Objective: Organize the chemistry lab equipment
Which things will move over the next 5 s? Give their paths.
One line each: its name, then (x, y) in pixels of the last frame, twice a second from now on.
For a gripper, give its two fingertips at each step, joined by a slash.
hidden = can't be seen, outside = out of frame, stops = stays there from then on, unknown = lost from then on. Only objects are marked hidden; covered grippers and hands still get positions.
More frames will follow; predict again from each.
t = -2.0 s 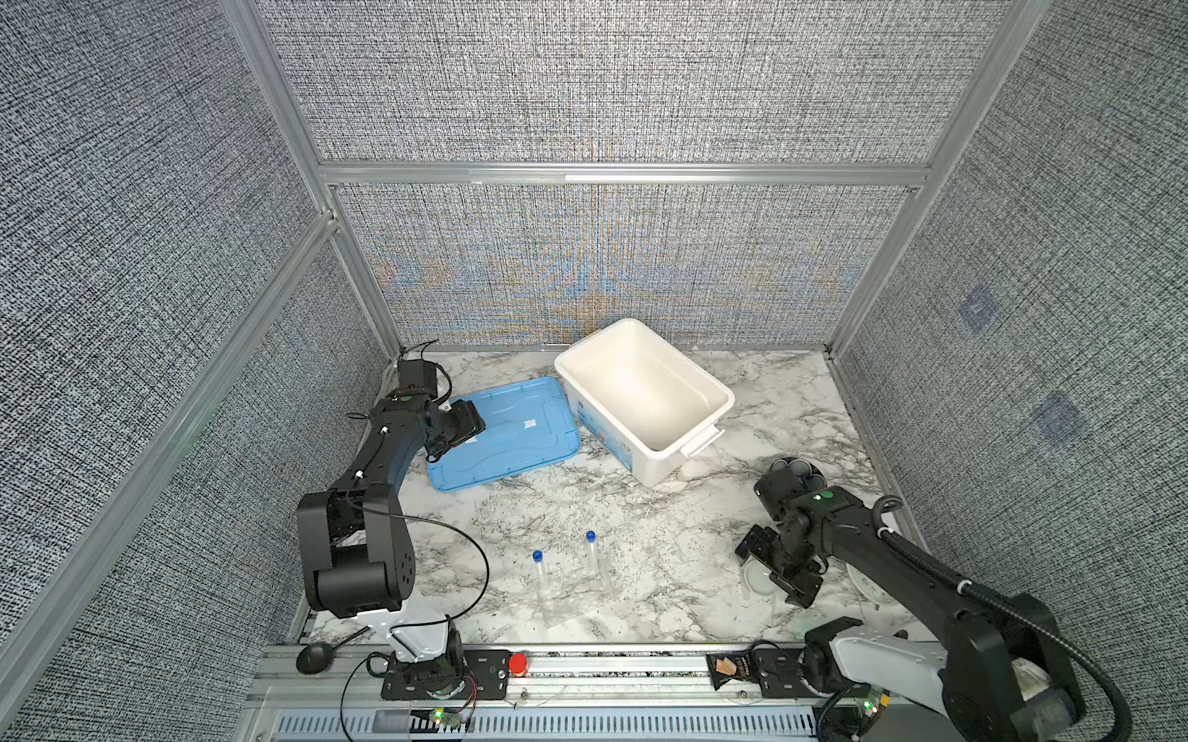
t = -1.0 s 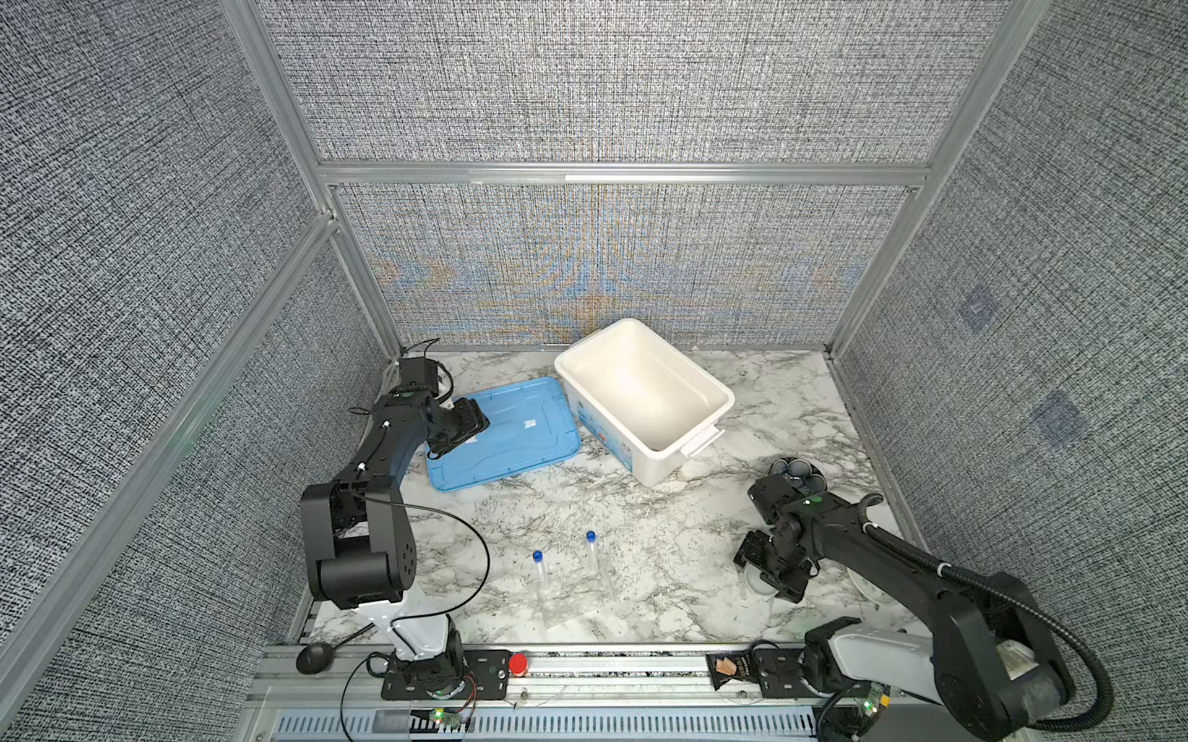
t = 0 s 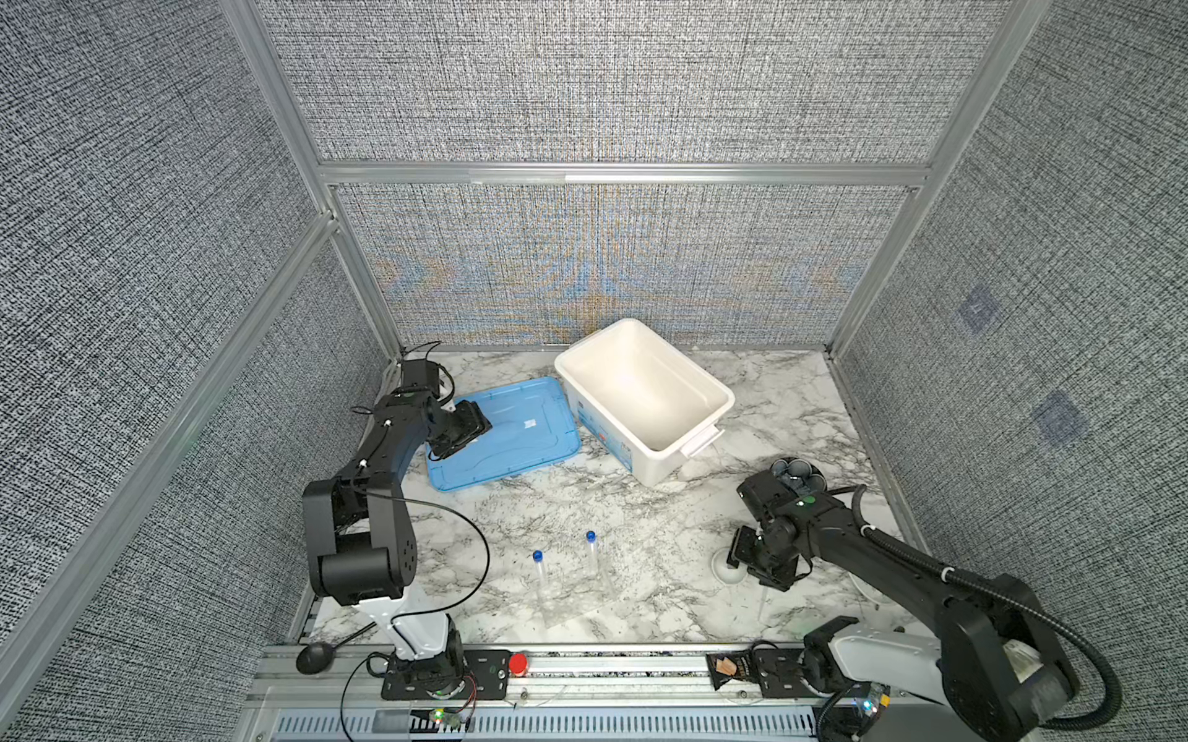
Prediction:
clear petri dish: (731, 566) (730, 562) (730, 559) (730, 557) (715, 473) (677, 389) (658, 390) (656, 413) (659, 423) (664, 430) (668, 434)
robot's right gripper: (729, 566)/(760, 582) (714, 551)/(754, 567) (710, 565)/(751, 576) (716, 567)/(748, 574) (707, 479)/(737, 490) (671, 374)/(699, 379) (654, 388)/(681, 387) (655, 418)/(679, 409) (658, 440)/(680, 429) (660, 441)/(687, 428) (668, 400)/(701, 389)

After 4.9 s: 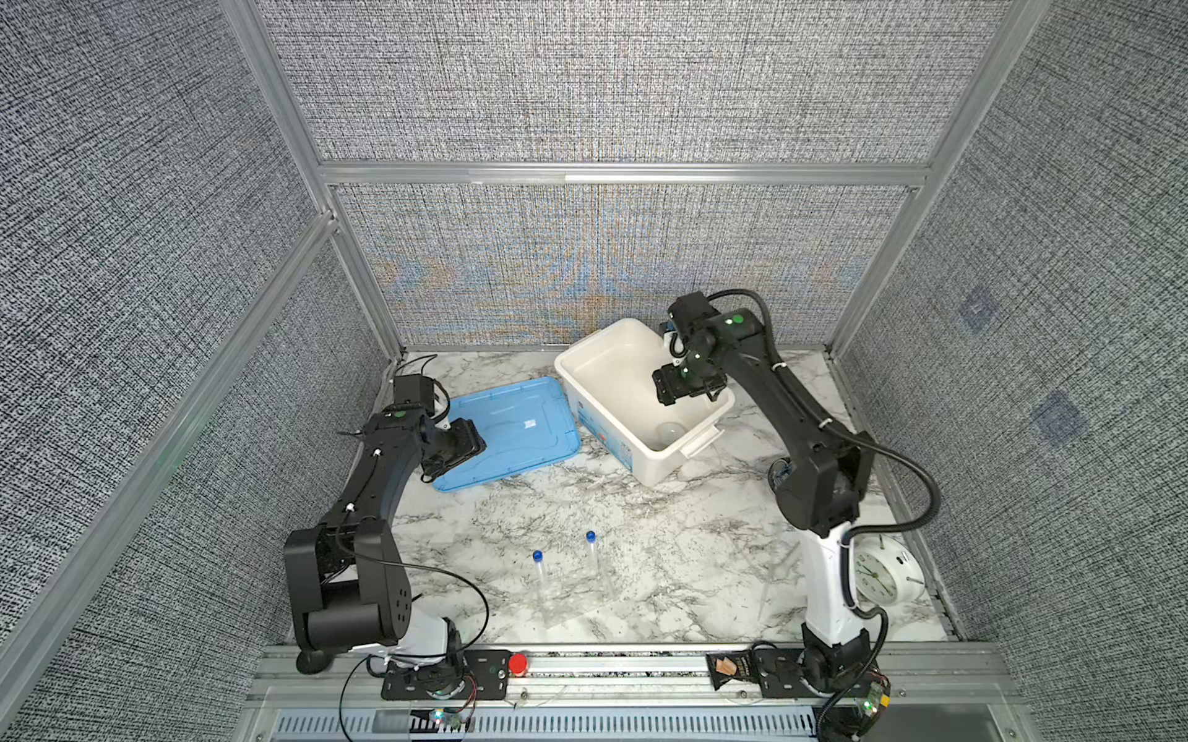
robot's left gripper: (457, 461)/(484, 445) (450, 453)/(478, 438) (448, 451)/(476, 436) (449, 452)/(476, 438) (451, 450)/(478, 436) (457, 440)/(483, 424) (456, 433)/(483, 418) (461, 443)/(486, 426) (459, 463)/(485, 445) stops
robot's right gripper: (661, 399)/(694, 388) (726, 478)/(767, 477) (728, 545)/(763, 550) (738, 572)/(761, 578) (743, 576)/(750, 577) (737, 564)/(741, 565) (719, 457)/(722, 457) (668, 389)/(671, 388) (664, 383)/(667, 381) (657, 391)/(660, 389) (656, 384)/(666, 377)

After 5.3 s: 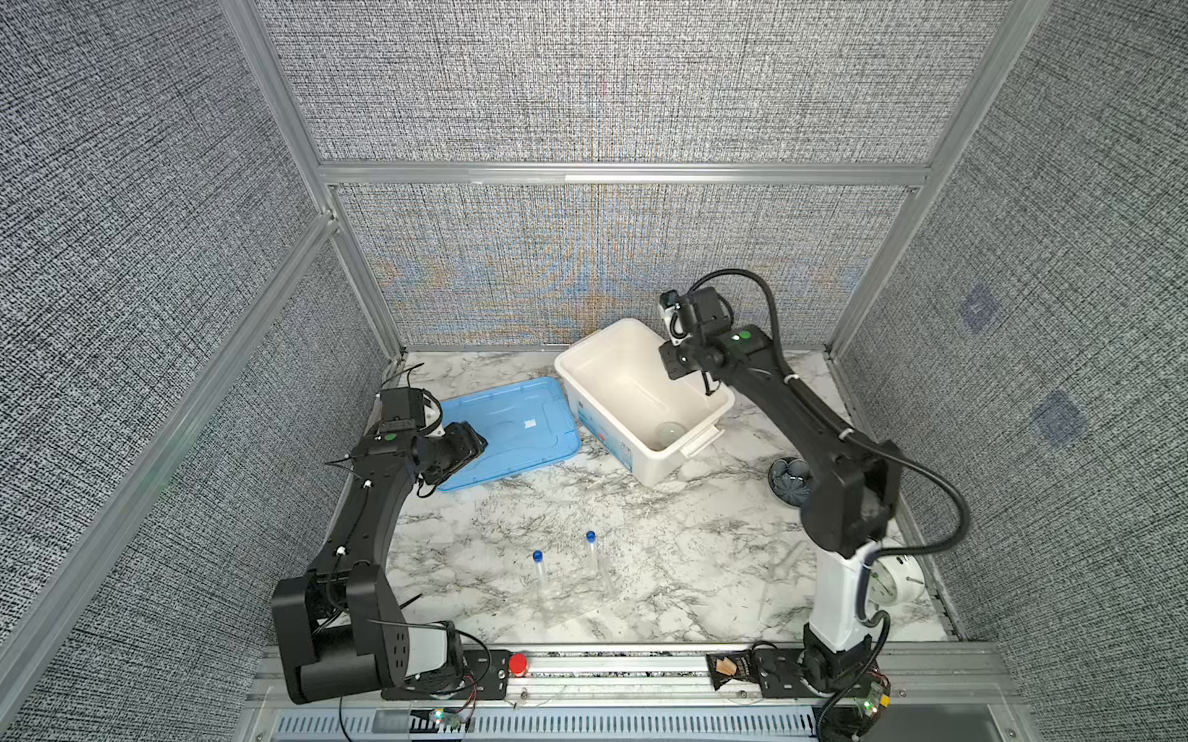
robot's left gripper: (460, 462)/(485, 443) (455, 446)/(478, 426) (447, 449)/(470, 429) (445, 440)/(468, 419) (440, 432)/(464, 411) (436, 432)/(461, 412) (436, 440)/(461, 419) (438, 454)/(462, 432) (435, 455)/(460, 434) stops
robot's right gripper: (671, 356)/(684, 350) (744, 450)/(762, 450) (766, 529)/(785, 536) (766, 529)/(784, 536) (755, 519)/(760, 521) (758, 445)/(762, 447) (691, 329)/(695, 328) (611, 342)/(614, 341) (585, 361)/(588, 360) (579, 383)/(582, 381) (582, 393)/(586, 391)

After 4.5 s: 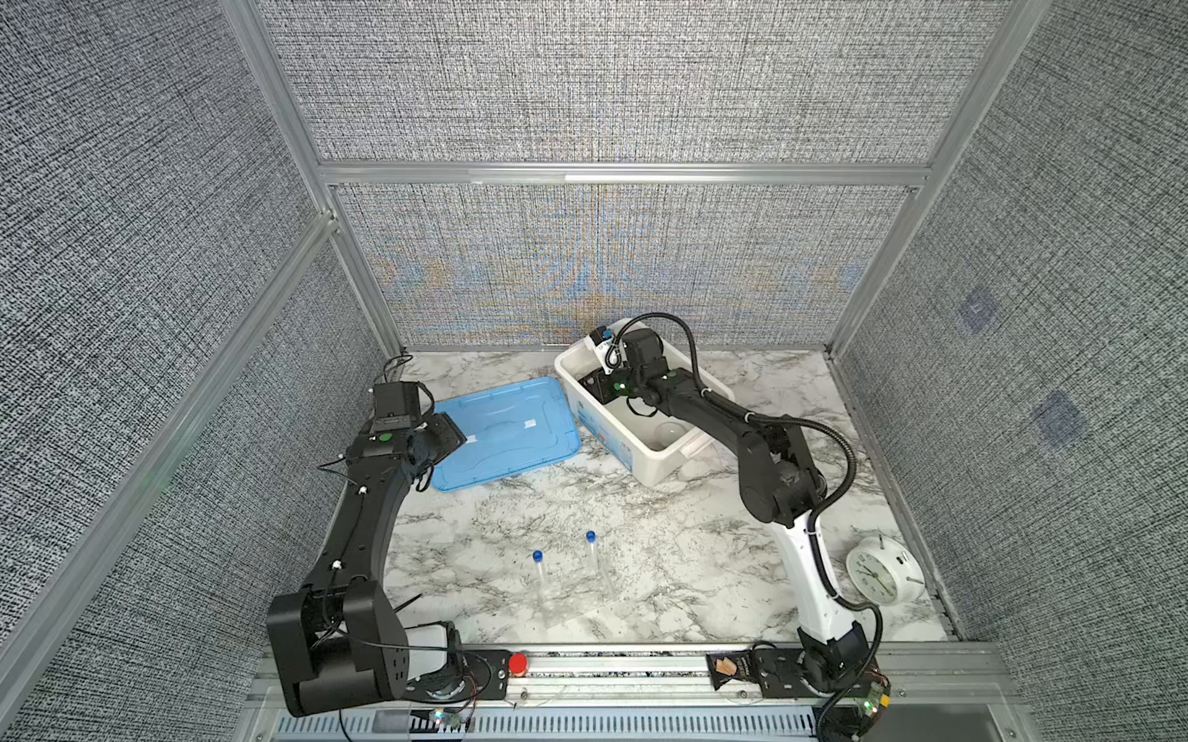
white pestle: hidden hidden hidden hidden hidden hidden hidden (781, 479) (735, 398) (660, 365) (628, 375)
robot's right gripper: (579, 383)/(582, 381) (582, 393)/(586, 391) (589, 351)/(603, 346) (697, 381)/(719, 381) (763, 518)/(799, 537) (774, 566)/(797, 583) (779, 570)/(789, 577) (765, 512)/(774, 519) (733, 410)/(742, 412) (656, 379)/(664, 376) (626, 389)/(633, 385)

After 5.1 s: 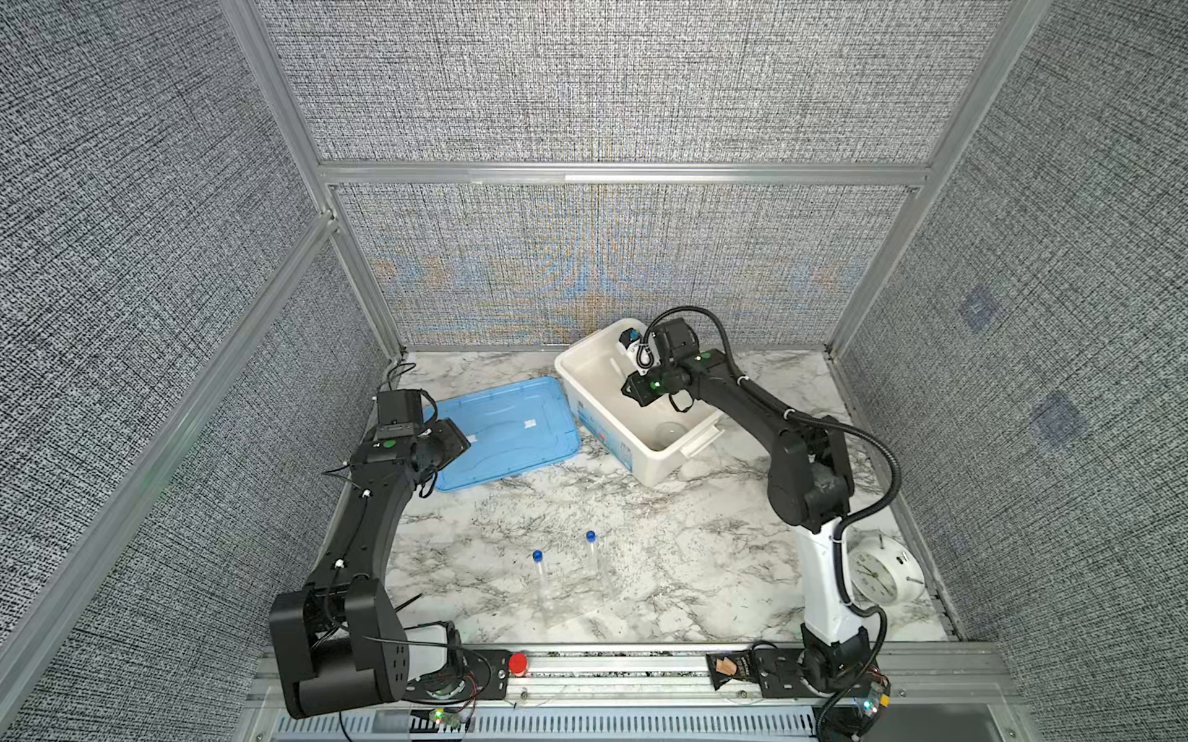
white pestle: (624, 378) (624, 392) (625, 404) (626, 409) (626, 410) (626, 410) (626, 410) (626, 410) (626, 410) hidden hidden
robot's left gripper: (436, 459)/(462, 438) (436, 463)/(462, 443) (439, 464)/(466, 444) (434, 466)/(463, 442) (433, 466)/(462, 442) (430, 467)/(460, 444) (435, 473)/(465, 449) (427, 477)/(458, 455) (425, 492)/(441, 481) (436, 488)/(437, 488) (430, 472)/(431, 471)
robot's right gripper: (624, 390)/(631, 386) (625, 412)/(631, 408) (629, 417)/(637, 412) (629, 382)/(644, 373) (680, 366)/(704, 354) (719, 395)/(757, 389) (764, 407)/(818, 421) (749, 407)/(798, 424) (742, 407)/(789, 425) (733, 405)/(778, 424) (613, 427)/(645, 396)

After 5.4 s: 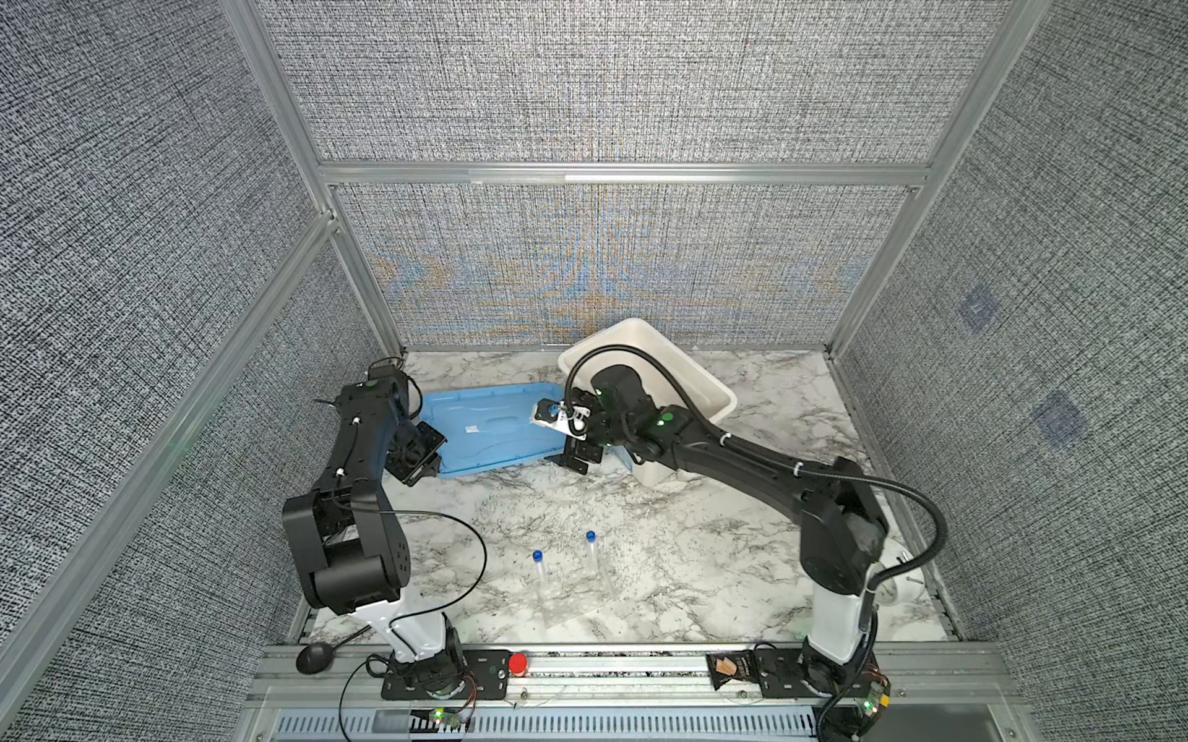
blue plastic lid: (496, 429) (497, 426) (499, 425) (499, 418) (498, 407) (523, 377) (559, 350) (608, 358) (656, 374) (658, 381) (660, 387)
robot's left gripper: (435, 474)/(436, 473) (441, 478)/(442, 477) (447, 478)/(447, 477) (446, 478)/(448, 474) (406, 456)/(428, 425) (366, 395)/(408, 360) (415, 374)/(445, 351) (503, 365)/(525, 348) (546, 367)/(565, 352) (548, 381)/(566, 362) (561, 385)/(577, 367)
robot's right gripper: (547, 457)/(557, 408) (530, 476)/(522, 434) (524, 446)/(520, 424) (515, 444)/(513, 432) (512, 428)/(512, 419) (529, 394)/(532, 385) (580, 343)/(585, 338) (631, 337)/(635, 337) (687, 352)/(690, 355) (696, 363)/(699, 369) (695, 367)/(704, 380)

